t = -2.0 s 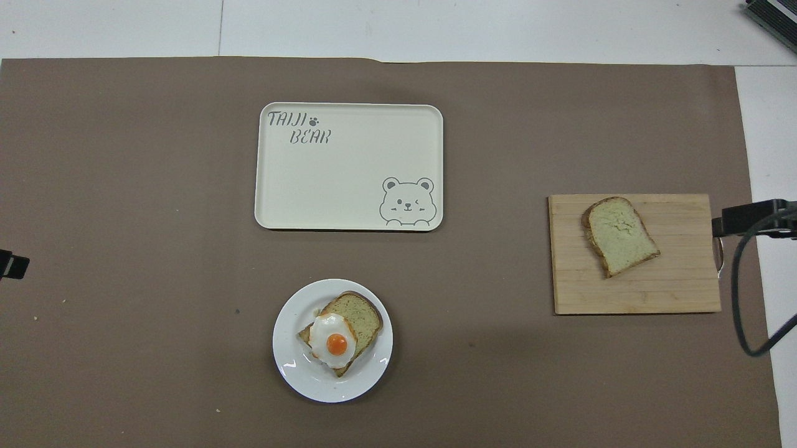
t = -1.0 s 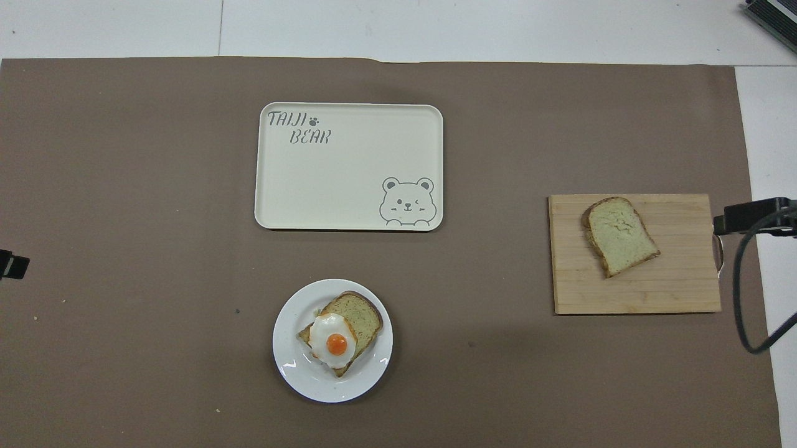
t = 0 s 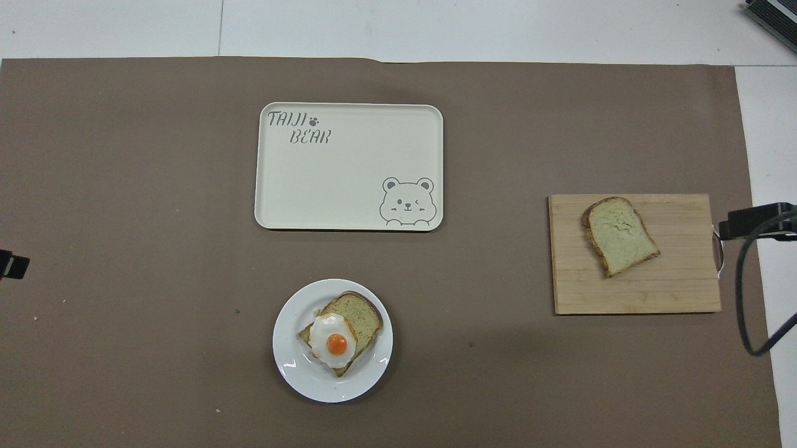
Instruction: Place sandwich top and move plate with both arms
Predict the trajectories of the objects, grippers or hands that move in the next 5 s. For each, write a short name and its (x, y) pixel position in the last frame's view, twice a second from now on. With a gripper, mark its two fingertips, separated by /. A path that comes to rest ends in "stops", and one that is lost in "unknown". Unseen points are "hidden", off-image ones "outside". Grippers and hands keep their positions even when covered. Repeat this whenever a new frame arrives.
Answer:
robot's right gripper: outside/(726, 231) outside/(726, 236) (792, 233)/(721, 240) (774, 209)/(712, 228) (751, 177)/(698, 200) (698, 165)/(656, 187) (660, 178)/(627, 201) (650, 199)/(624, 223) (643, 215)/(621, 236) (633, 224)/(627, 228) (633, 225)/(630, 226)

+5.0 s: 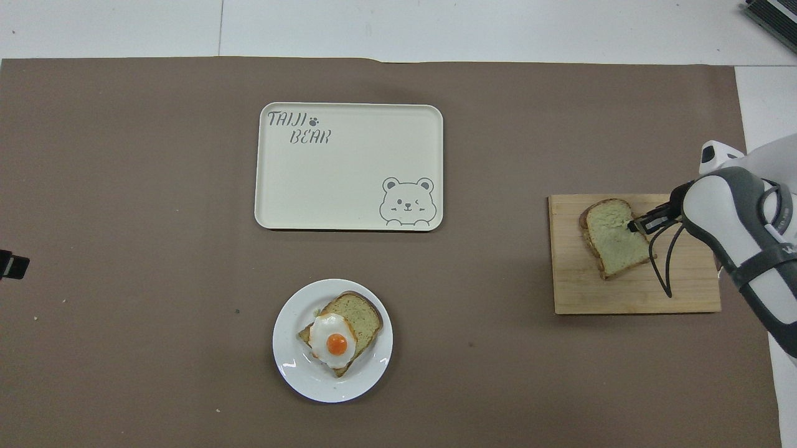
plain bread slice: (616, 238) (628, 230) (637, 229) (611, 237) (532, 248) (470, 271) (404, 285) (350, 301) (321, 317) (322, 323) (327, 327)
robot's right gripper: (634, 224)/(631, 226) (647, 215)/(644, 217) (665, 219)/(661, 220) (642, 231)/(638, 231) (558, 239)/(554, 239) (499, 259)/(495, 260) (428, 278)/(423, 279) (367, 303)/(362, 303) (345, 312)/(341, 312) (347, 323)/(342, 324) (354, 324)/(349, 325)

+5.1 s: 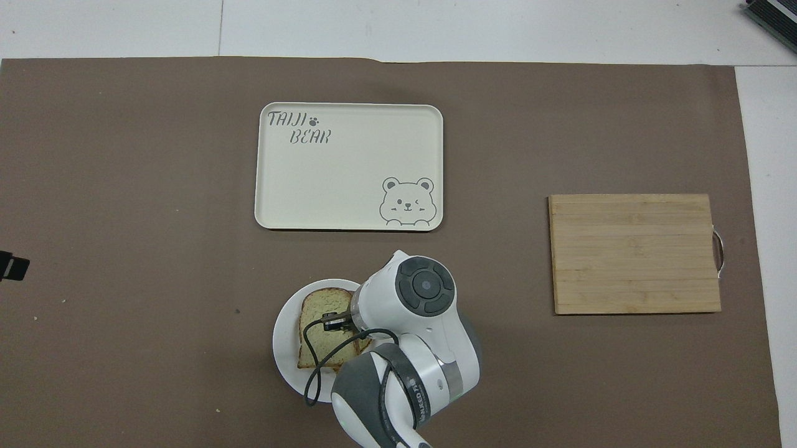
robot's left gripper: (10, 271)/outside (11, 289)/outside (25, 292)/outside (89, 283)/(22, 263) (175, 268)/(126, 260) (227, 284)/(191, 286) (258, 312)/(234, 314) (265, 325)/(250, 326) (283, 334)/(268, 335) (286, 339)/(282, 340) (283, 334)/(282, 334)
robot's right gripper: (357, 322)/(344, 324) (386, 290)/(339, 299) (455, 240)/(406, 247) (506, 218)/(454, 223) (589, 229)/(533, 229) (645, 235)/(590, 235) (680, 214)/(621, 213) (717, 190)/(653, 189) (776, 195)/(705, 190) (786, 215)/(714, 216) (778, 222)/(707, 225)

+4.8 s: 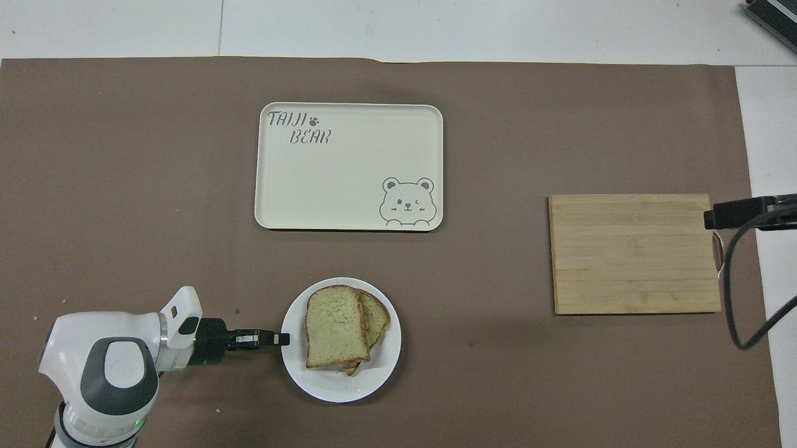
plain bread slice: (336, 327) (316, 290) (305, 238) (312, 188) (335, 163) (348, 160) stops
white round plate: (341, 340) (320, 304) (310, 252) (315, 201) (338, 175) (353, 172) stops
bread slice with fried egg: (350, 330) (327, 294) (319, 242) (322, 192) (344, 167) (358, 163) stops
robot's left gripper: (285, 338)/(284, 338) (261, 306)/(260, 306) (250, 256)/(249, 257) (258, 200)/(257, 201) (291, 171)/(290, 172) (310, 172)/(307, 174) (307, 173)/(278, 177) (264, 181)/(224, 169) (150, 193)/(96, 170) (65, 208)/outside (18, 222)/outside

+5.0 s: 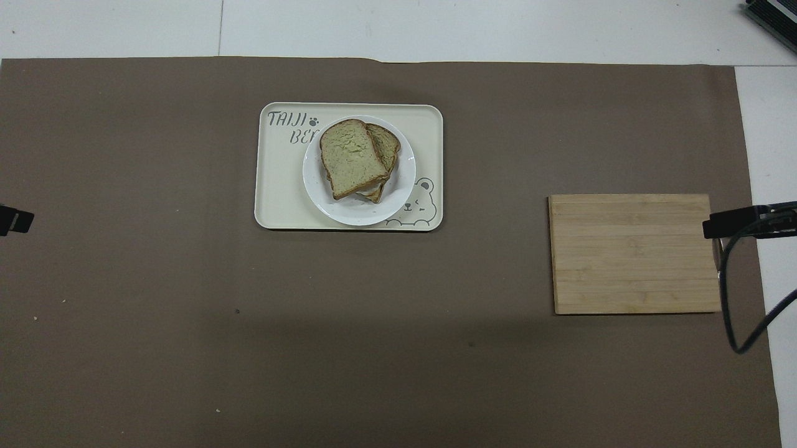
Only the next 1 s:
robot's left gripper: (16, 222)/outside (1, 226)/outside (0, 233)/outside

